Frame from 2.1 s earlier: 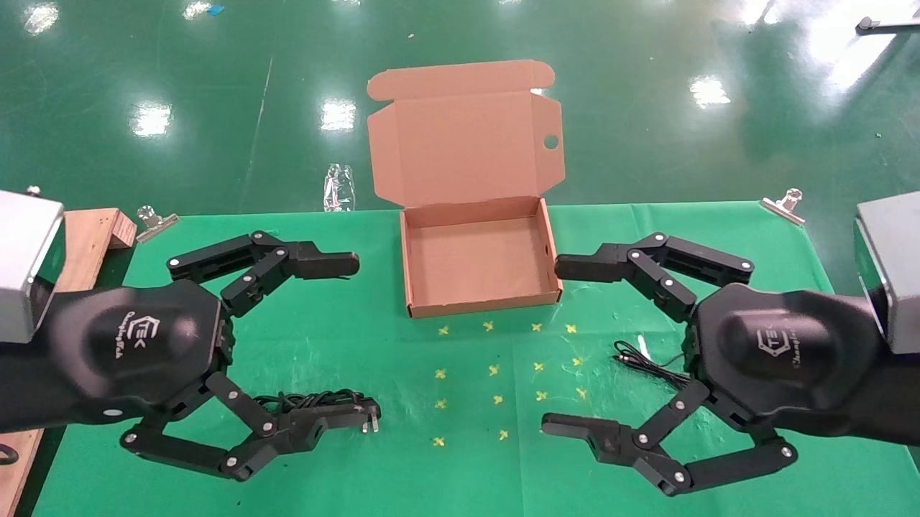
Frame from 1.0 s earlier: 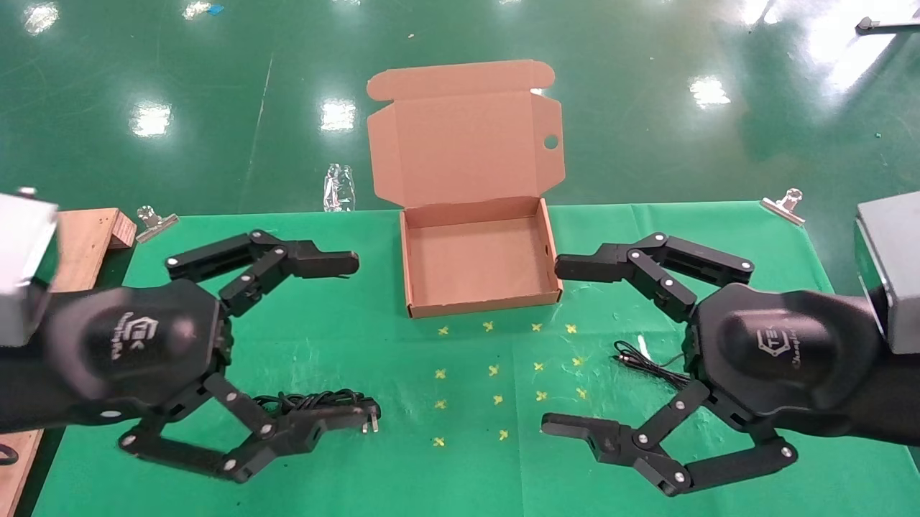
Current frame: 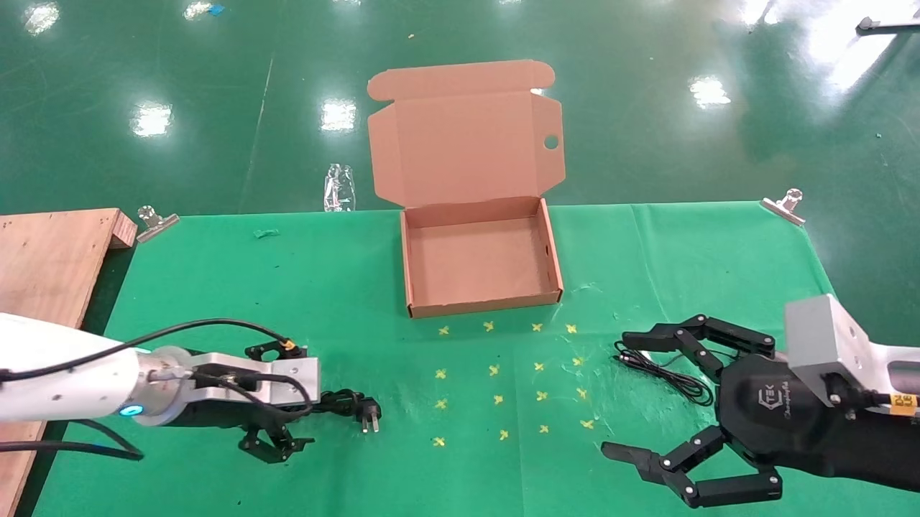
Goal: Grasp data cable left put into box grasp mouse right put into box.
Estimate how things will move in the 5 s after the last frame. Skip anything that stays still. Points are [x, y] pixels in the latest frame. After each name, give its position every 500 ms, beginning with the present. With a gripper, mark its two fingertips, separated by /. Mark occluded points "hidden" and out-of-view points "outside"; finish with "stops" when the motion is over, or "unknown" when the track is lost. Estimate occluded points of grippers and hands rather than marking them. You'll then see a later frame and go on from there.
black bundled power cable: [310, 406] [310, 406] [310, 406] [310, 406] [310, 406] [310, 406] [310, 406] [312, 401] [312, 401] [367, 290] [486, 254]
black wired mouse: [745, 368] [745, 368] [745, 368] [745, 368] [745, 368] [745, 368] [745, 368] [745, 368] [745, 368] [733, 307] [689, 188]
robot's left gripper: [304, 439]/[310, 379] [305, 432]/[309, 374] [305, 433]/[310, 375] [305, 433]/[310, 375] [305, 433]/[309, 376] [306, 432]/[310, 377] [309, 424]/[312, 385] [312, 413]/[313, 395] [312, 391]/[313, 379] [392, 287]/[392, 274] [473, 263]/[473, 252]
robot's right gripper: [625, 432]/[640, 348] [634, 438]/[648, 358] [674, 468]/[685, 401] [674, 410]/[688, 357] [662, 392]/[678, 344] [661, 391]/[677, 344] [660, 385]/[672, 350] [661, 375]/[666, 360] [665, 356]/[667, 352] [690, 246]/[692, 242] [726, 159]/[728, 153]

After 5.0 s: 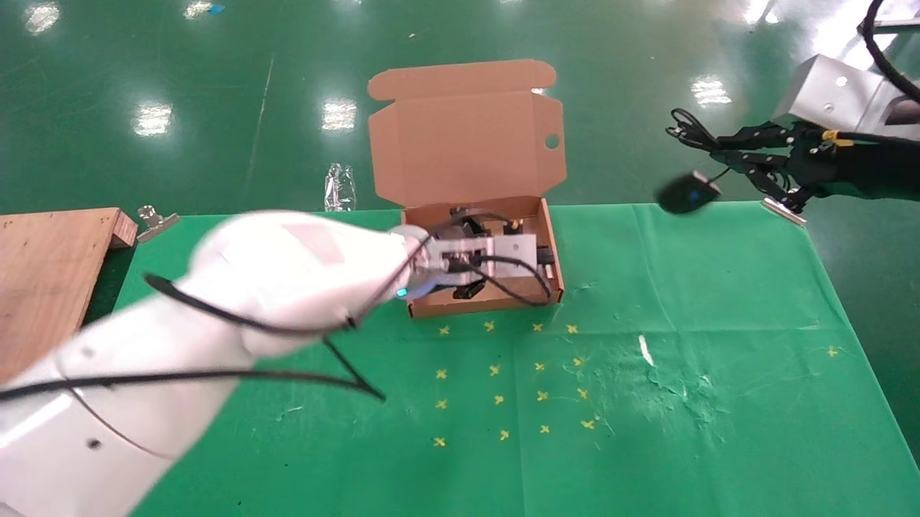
black wired mouse: [689, 188] [695, 243] [607, 212] [469, 233] [454, 260] [461, 271] stops
robot's left gripper: [473, 263]/[473, 252] [471, 257]/[471, 244] [337, 192]/[326, 167] [238, 176]/[208, 136] [239, 179]/[204, 133] [238, 179]/[203, 132] [239, 179]/[204, 133] [239, 179]/[204, 133] [239, 179]/[204, 133] [262, 233]/[229, 191] [319, 306]/[289, 267]
robot's right gripper: [726, 159]/[728, 153] [714, 150]/[717, 144] [622, 150]/[624, 144] [474, 178]/[475, 172] [479, 217]/[480, 213] [493, 234]/[496, 226] [488, 239]/[497, 215] [491, 256]/[511, 211] [506, 272]/[531, 212] [533, 310]/[555, 231] [571, 387]/[580, 273]

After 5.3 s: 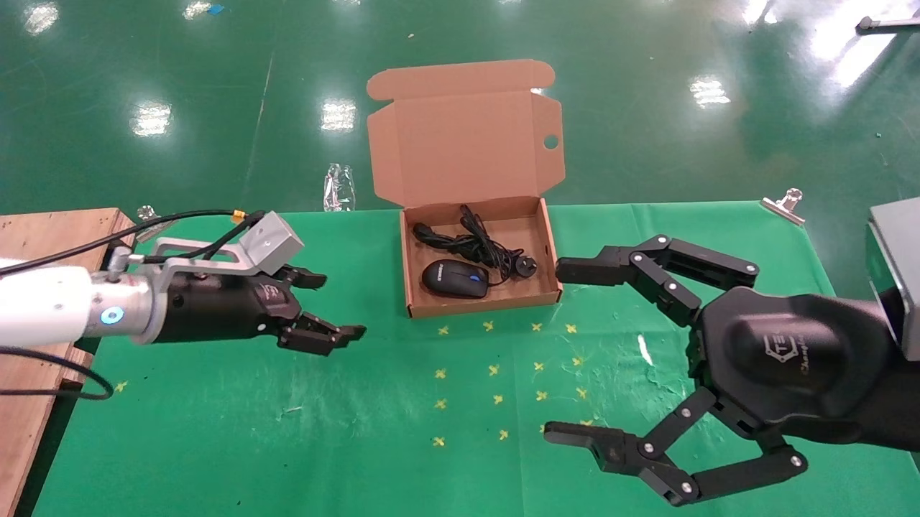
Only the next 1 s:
robot's left gripper: [351, 331]/[324, 289] [382, 357]/[363, 294] [353, 402]/[350, 286]

